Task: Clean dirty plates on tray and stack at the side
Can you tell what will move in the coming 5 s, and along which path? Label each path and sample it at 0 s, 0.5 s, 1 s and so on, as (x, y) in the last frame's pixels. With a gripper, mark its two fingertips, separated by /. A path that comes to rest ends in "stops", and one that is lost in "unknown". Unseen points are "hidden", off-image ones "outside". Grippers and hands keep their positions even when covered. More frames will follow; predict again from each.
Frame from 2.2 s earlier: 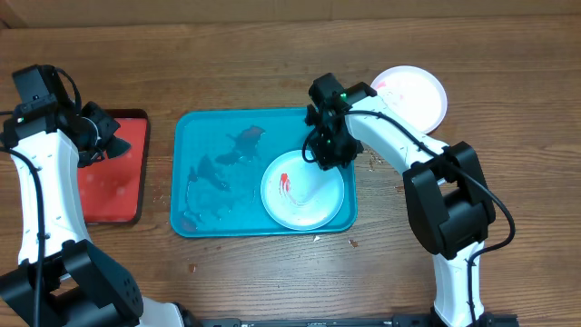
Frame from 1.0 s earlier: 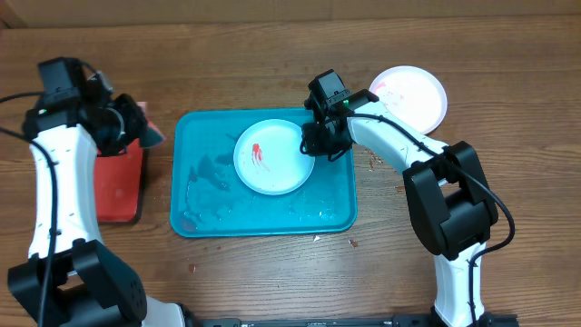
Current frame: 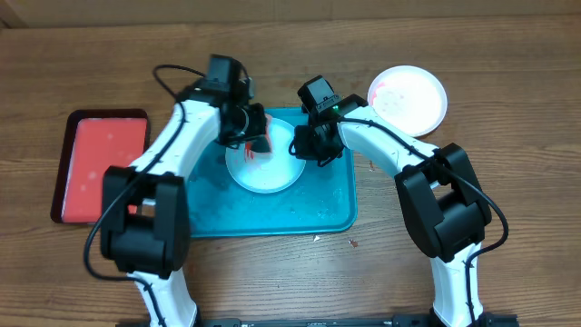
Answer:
light blue plate: (265, 155) (265, 157) (264, 158) (265, 159) (267, 150) (269, 126) (259, 103) (261, 99) (251, 88) (255, 84) (322, 85)
dark green and pink sponge: (260, 139) (266, 148) (271, 158) (263, 167) (223, 159) (169, 126) (96, 157) (108, 170) stops
robot's left gripper: (260, 131)/(260, 131) (254, 148)/(254, 148) (243, 143)/(244, 143) (274, 166)/(275, 166) (222, 157)/(223, 157) (159, 121)/(159, 120) (91, 154)/(92, 153) (104, 169)/(109, 164) (77, 159)/(101, 132) (77, 164)/(107, 129) (77, 164)/(107, 129)
robot's right gripper: (305, 154)/(305, 154) (304, 157)/(304, 157) (303, 158)/(303, 158) (304, 158)/(305, 158) (301, 159)/(301, 159) (306, 110)/(306, 110) (282, 90)/(282, 90) (283, 83)/(283, 83) (273, 83)/(273, 83) (272, 96)/(272, 96) (364, 84)/(364, 84)

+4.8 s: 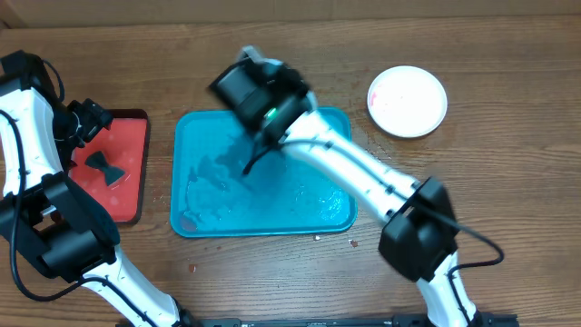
light blue plate: (280, 92) (385, 74) (406, 91) (407, 101) stops
robot's left gripper: (77, 164)/(107, 129) (77, 164)/(107, 129) (77, 163)/(107, 129) (77, 163)/(107, 129) (77, 163)/(107, 129) (77, 163)/(107, 129) (77, 163)/(107, 129) (78, 163)/(107, 129) (78, 163)/(107, 129) (78, 163)/(107, 129) (76, 131)/(113, 98)
robot's right gripper: (306, 77)/(306, 77) (432, 84)/(432, 84) (446, 100)/(461, 108) (435, 91)/(477, 109) (373, 136)/(420, 138) (382, 120)/(432, 119) (398, 171)/(444, 161) (419, 180)/(467, 174) (420, 183)/(467, 181) stops

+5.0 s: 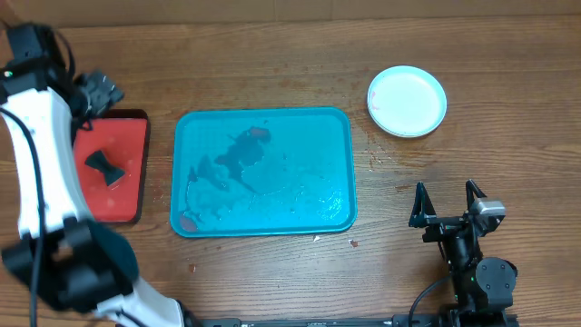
robot's left gripper: (76, 131)/(113, 98) (146, 167)/(196, 162) (146, 186)/(195, 181) (142, 193)/(191, 187) stops

